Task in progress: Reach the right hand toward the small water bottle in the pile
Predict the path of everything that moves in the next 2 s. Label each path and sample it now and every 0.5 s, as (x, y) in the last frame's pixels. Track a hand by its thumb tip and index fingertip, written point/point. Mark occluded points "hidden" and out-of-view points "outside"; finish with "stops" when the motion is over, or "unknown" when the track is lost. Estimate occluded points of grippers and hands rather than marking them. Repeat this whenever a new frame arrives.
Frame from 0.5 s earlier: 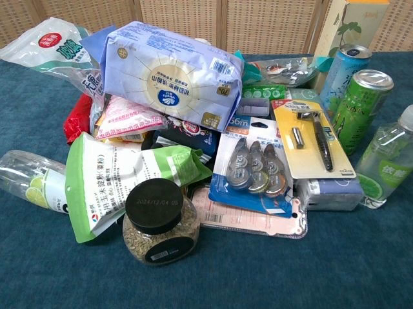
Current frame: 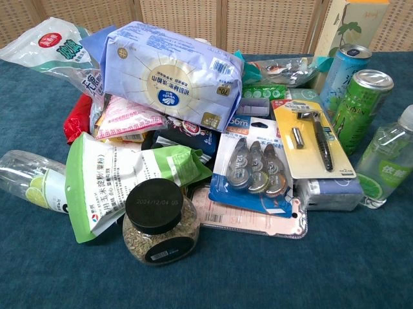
small clear water bottle with green lime label: (389, 161) (389, 161) (389, 161) (387, 160) (407, 147)
right hand: outside outside (412, 169)/(396, 98) (402, 182)/(365, 111) (412, 158)/(408, 111)

